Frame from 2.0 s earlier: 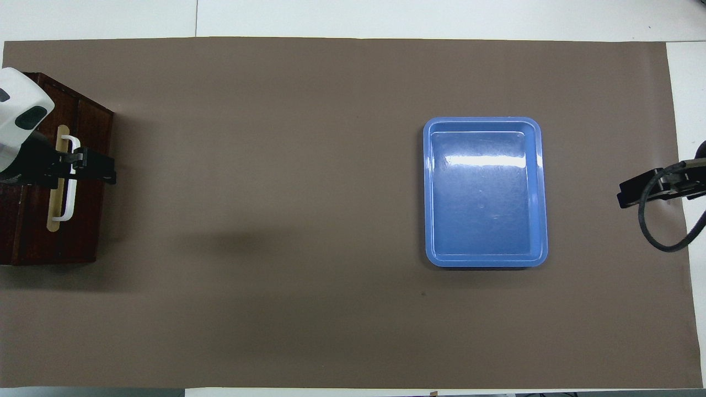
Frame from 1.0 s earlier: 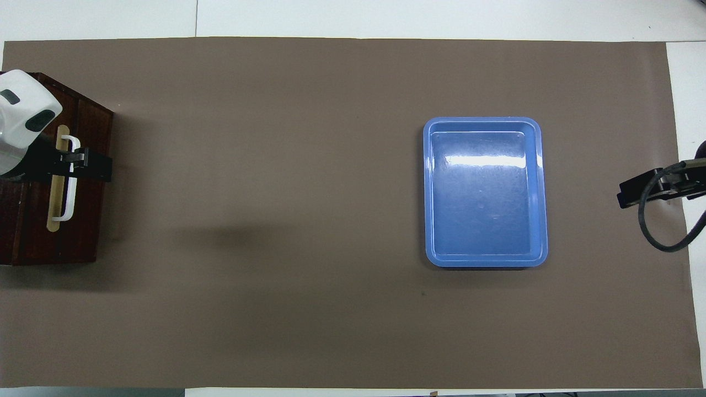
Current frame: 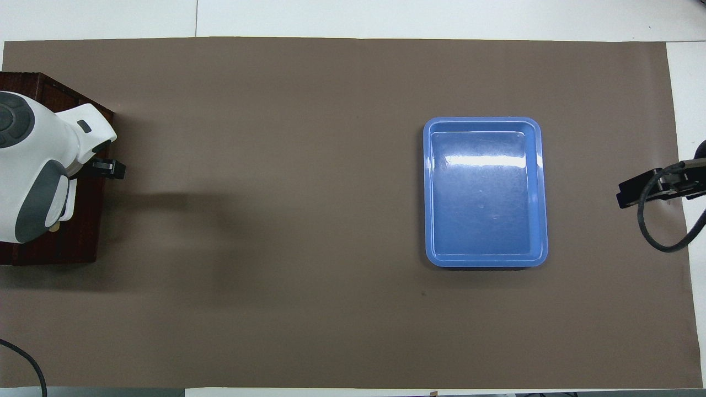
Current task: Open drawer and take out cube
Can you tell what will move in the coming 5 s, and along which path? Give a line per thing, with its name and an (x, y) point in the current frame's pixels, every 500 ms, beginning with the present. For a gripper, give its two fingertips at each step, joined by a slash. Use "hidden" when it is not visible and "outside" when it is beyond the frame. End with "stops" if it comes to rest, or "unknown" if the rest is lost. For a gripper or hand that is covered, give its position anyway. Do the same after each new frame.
wooden drawer with white handle: (22, 174) (22, 174) (30, 174) (52, 174) (67, 174) (77, 174) stops
robot's left gripper: (109, 171)/(58, 163) (120, 176)/(71, 167) (134, 175)/(86, 164) (161, 176)/(116, 162) (176, 180)/(131, 165) (186, 182)/(142, 166) (182, 175)/(136, 159) (172, 150)/(119, 139) (143, 129)/(93, 149) (111, 114)/(82, 156) (75, 139)/(62, 185)
robot's right gripper: (686, 192)/(623, 200) (685, 192)/(623, 200) (686, 191)/(624, 199) (686, 188)/(624, 196) (686, 186)/(625, 195) (686, 181)/(624, 192) (688, 179)/(626, 188) (686, 181)/(622, 187) (680, 182)/(616, 182) (611, 201)/(562, 178) (516, 210)/(484, 170)

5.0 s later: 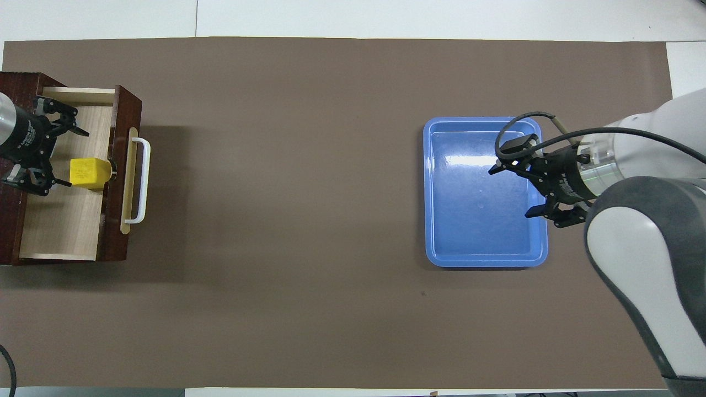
yellow cube: (89, 173) (89, 173) (89, 173) (89, 173) (87, 170) (100, 142) (185, 146) (230, 154) stops
robot's left gripper: (74, 141)/(61, 187) (76, 147)/(70, 193) (76, 152)/(73, 196) (79, 159)/(77, 193) (78, 158)/(76, 184) (69, 122)/(66, 152) (174, 128)/(172, 157) (222, 141)/(221, 171) stops
robot's right gripper: (506, 211)/(476, 169) (414, 215)/(399, 168) (395, 219)/(382, 171) (396, 218)/(383, 170) (396, 214)/(384, 167) (396, 214)/(384, 166) (393, 211)/(382, 162) (342, 205)/(333, 158) (305, 185)/(303, 140) (273, 203)/(269, 157) (265, 204)/(261, 155)

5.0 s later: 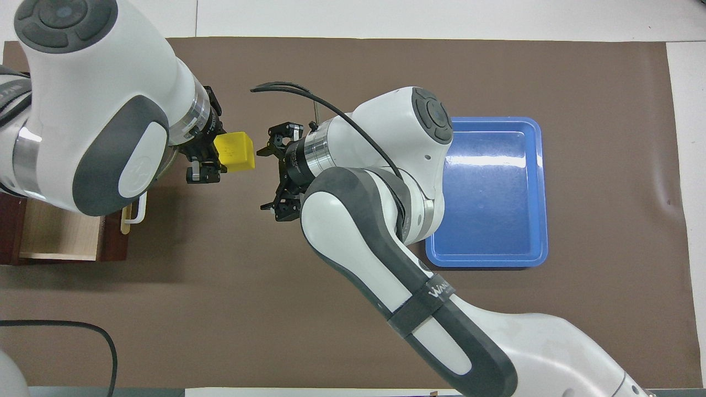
yellow cube: (234, 151) (234, 151) (234, 151) (234, 151) (235, 152) (236, 156) (235, 156) (235, 152) (283, 116) (358, 99) (483, 115)
robot's left gripper: (222, 137)/(221, 167) (222, 137)/(221, 167) (222, 137)/(222, 166) (222, 137)/(222, 166) (223, 139)/(222, 169) (224, 143)/(223, 172) (223, 142)/(222, 171) (224, 127)/(223, 178) (214, 125)/(212, 175) (188, 148)/(181, 194) (154, 157)/(140, 200)
robot's right gripper: (265, 204)/(261, 155) (263, 199)/(261, 148) (258, 186)/(257, 134) (250, 187)/(249, 136) (247, 190)/(245, 139) (245, 174)/(244, 143) (244, 172)/(243, 142) (237, 174)/(236, 143) (273, 145)/(274, 114) (391, 91)/(395, 62) (485, 125)/(483, 98)

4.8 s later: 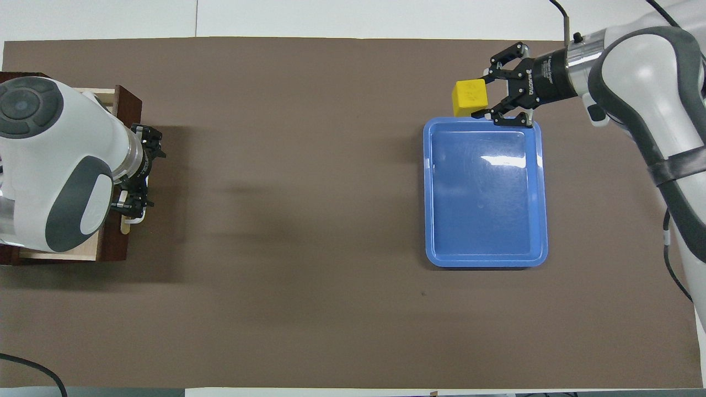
wooden drawer with white handle: (79, 174) (79, 174) (74, 174) (47, 174) (25, 174) stops
yellow cube: (470, 97) (510, 152) (514, 202) (511, 211) (509, 219) stops
robot's left gripper: (160, 155)/(150, 199) (145, 159)/(125, 201) (133, 163)/(112, 204) (81, 153)/(64, 196) (62, 152)/(45, 195) (57, 151)/(40, 195) (68, 142)/(53, 187) (68, 123)/(37, 170) (86, 143)/(33, 168) (93, 146)/(38, 161) (100, 168)/(44, 179)
robot's right gripper: (461, 105)/(461, 77) (512, 166)/(509, 141) (516, 212)/(512, 188) (513, 223)/(510, 199) (512, 230)/(508, 207) (512, 232)/(508, 209) (516, 238)/(511, 204) (520, 234)/(514, 194) (571, 208)/(545, 164) (643, 169)/(589, 161) (688, 174)/(628, 182)

